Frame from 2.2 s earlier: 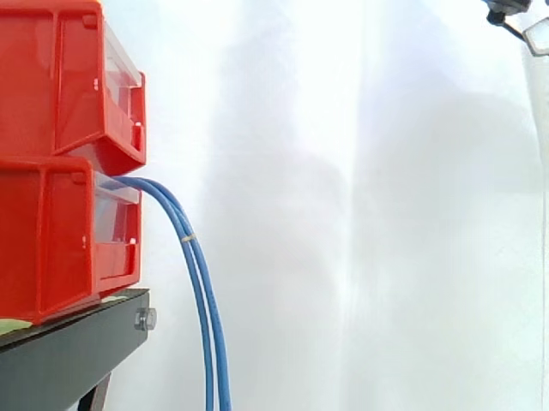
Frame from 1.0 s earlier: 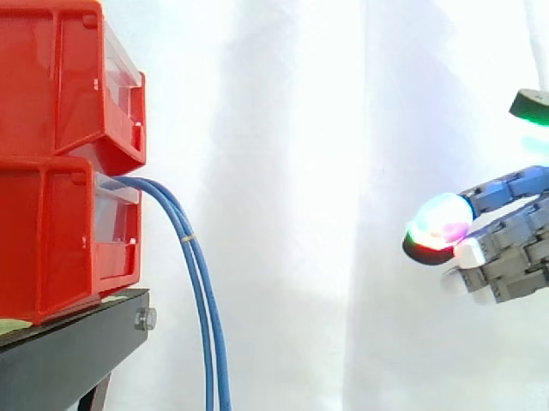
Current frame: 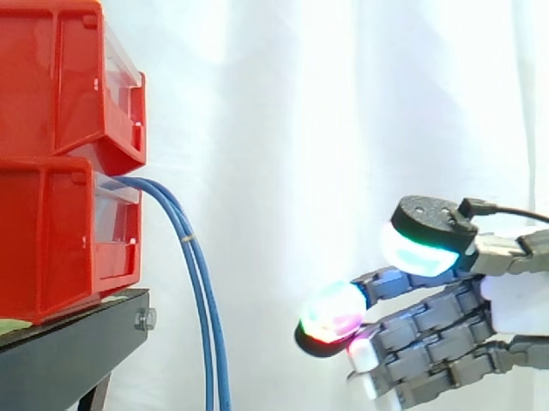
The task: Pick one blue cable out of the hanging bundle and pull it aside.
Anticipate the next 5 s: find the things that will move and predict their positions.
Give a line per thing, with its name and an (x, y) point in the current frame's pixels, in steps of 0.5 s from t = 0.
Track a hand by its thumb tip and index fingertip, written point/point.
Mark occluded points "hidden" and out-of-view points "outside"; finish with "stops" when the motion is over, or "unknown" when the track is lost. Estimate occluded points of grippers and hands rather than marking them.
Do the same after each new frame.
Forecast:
blue cable: (204, 265) (204, 265) (204, 265) (207, 265) (219, 262) (242, 253) (265, 244) (285, 231) (301, 215) (293, 210) (308, 208)
blue cable: (202, 271) (202, 271) (202, 271) (203, 270) (213, 264) (235, 253) (256, 242) (273, 230) (286, 217) (281, 210) (287, 206)
blue cable: (193, 272) (193, 272) (193, 272) (196, 272) (210, 268) (232, 256) (254, 245) (270, 231) (280, 214) (277, 208) (284, 205)
five-fingered robot hand: (401, 252)/(325, 316) (351, 276)/(269, 338) (280, 298)/(201, 359) (247, 277)/(171, 338) (248, 256)/(185, 314) (253, 236)/(196, 286) (258, 216)/(208, 258) (263, 190)/(218, 234) (266, 154)/(228, 216) (261, 168)/(232, 208) (267, 148)/(232, 201)

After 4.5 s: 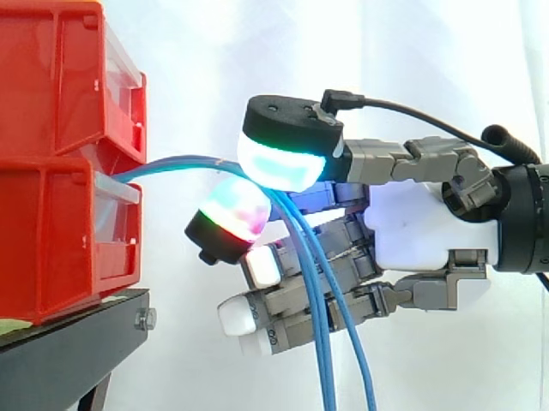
blue cable: (293, 210) (308, 208) (304, 209) (293, 210) (296, 207) (309, 205) (305, 203) (301, 200) (299, 196) stops
blue cable: (281, 210) (287, 206) (286, 207) (282, 210) (282, 205) (289, 202) (286, 201) (285, 199) (288, 197) stops
blue cable: (277, 208) (284, 205) (282, 206) (276, 207) (280, 204) (287, 202) (283, 199) (281, 198) (284, 197) stops
five-fingered robot hand: (261, 168)/(232, 208) (267, 148)/(232, 201) (265, 151)/(229, 201) (261, 163)/(226, 202) (263, 147)/(227, 198) (260, 141)/(233, 197) (256, 148)/(233, 196) (259, 147)/(232, 195) (261, 145)/(237, 189) stops

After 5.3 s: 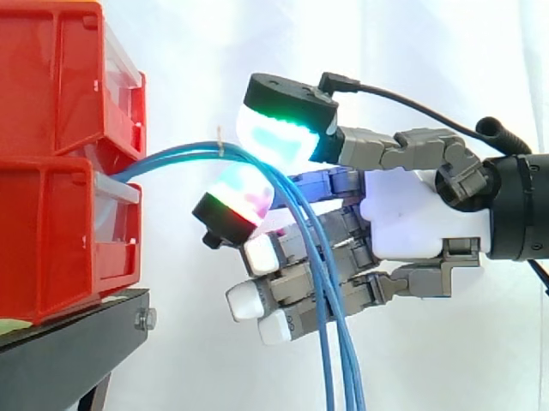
blue cable: (297, 194) (295, 203) (302, 208) (300, 197) (298, 194) (299, 201) (299, 210) (299, 218) (302, 217) (302, 212) (308, 200)
blue cable: (291, 199) (288, 206) (294, 209) (294, 195) (293, 193) (292, 201) (292, 210) (292, 220) (294, 217) (295, 209) (299, 199)
blue cable: (283, 195) (283, 204) (289, 205) (289, 190) (290, 191) (290, 199) (289, 208) (288, 217) (289, 214) (290, 205) (293, 199)
five-fingered robot hand: (258, 144)/(239, 191) (258, 132)/(242, 200) (259, 153)/(245, 201) (262, 147)/(241, 185) (262, 144)/(242, 185) (261, 152)/(242, 193) (259, 163)/(241, 203) (258, 173)/(241, 212) (258, 170)/(242, 209) (259, 162)/(242, 200) (267, 158)/(242, 190)

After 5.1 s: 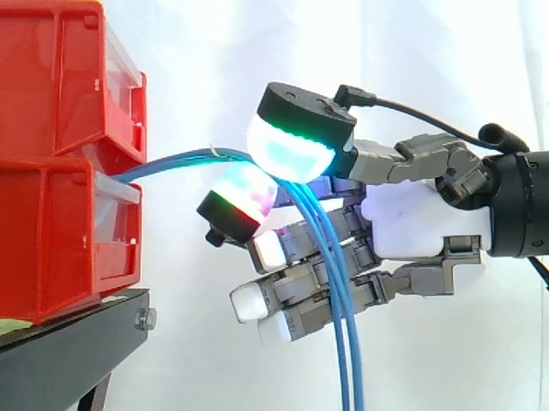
blue cable: (310, 197) (307, 197) (304, 200) (308, 202) (313, 201) (307, 203) (300, 205) (309, 210) (316, 213) (319, 206) (324, 199)
blue cable: (301, 198) (299, 197) (297, 197) (299, 200) (303, 202) (300, 203) (296, 204) (304, 209) (299, 218) (239, 243) (204, 262)
blue cable: (293, 198) (295, 194) (294, 195) (293, 201) (290, 209) (280, 211) (271, 212) (276, 223) (270, 236) (224, 254) (200, 268)
five-fingered robot hand: (269, 158)/(243, 188) (263, 129)/(243, 188) (260, 146)/(243, 189) (268, 167)/(244, 191) (277, 186)/(246, 192) (270, 172)/(246, 194) (263, 158)/(247, 195) (267, 166)/(258, 201) (272, 168)/(267, 205) (278, 149)/(268, 199) (279, 132)/(272, 192)

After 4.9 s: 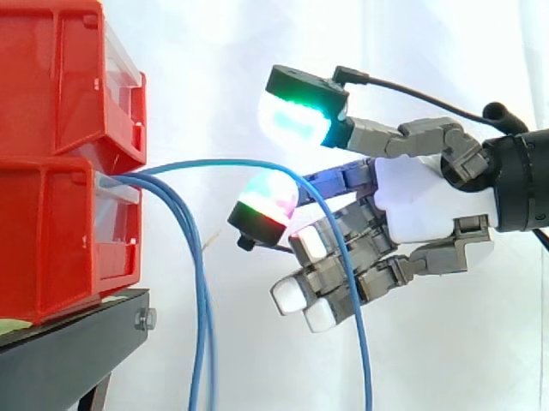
blue cable: (321, 202) (334, 190) (335, 197) (330, 196) (330, 199) (331, 201) (330, 200) (338, 204) (338, 209) (332, 214) (325, 219)
blue cable: (201, 262) (212, 264) (208, 263) (208, 263) (208, 263) (208, 263) (208, 263) (205, 260) (201, 258) (196, 258) (191, 257)
five-fingered robot hand: (278, 128)/(269, 194) (283, 146)/(282, 185) (288, 154)/(286, 193) (290, 143)/(285, 196) (286, 158)/(283, 198) (287, 164)/(285, 201) (287, 166)/(285, 201) (297, 173)/(296, 208) (301, 182)/(300, 216) (303, 191)/(299, 225) (304, 199)/(298, 234)

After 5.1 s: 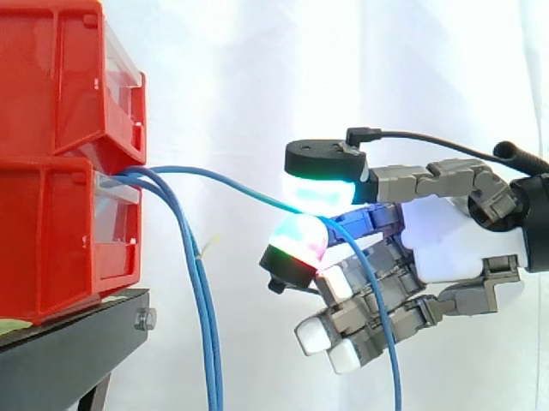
blue cable: (324, 220) (324, 221) (325, 223) (293, 258) (256, 281) (237, 264) (220, 261) stops
blue cable: (190, 257) (188, 257) (190, 257) (198, 262) (204, 263) (199, 257) stops
five-fingered robot hand: (305, 201)/(298, 236) (305, 203)/(298, 239) (305, 205)/(299, 241) (350, 304)/(343, 326) (395, 403)/(386, 409) outside outside outside outside outside outside

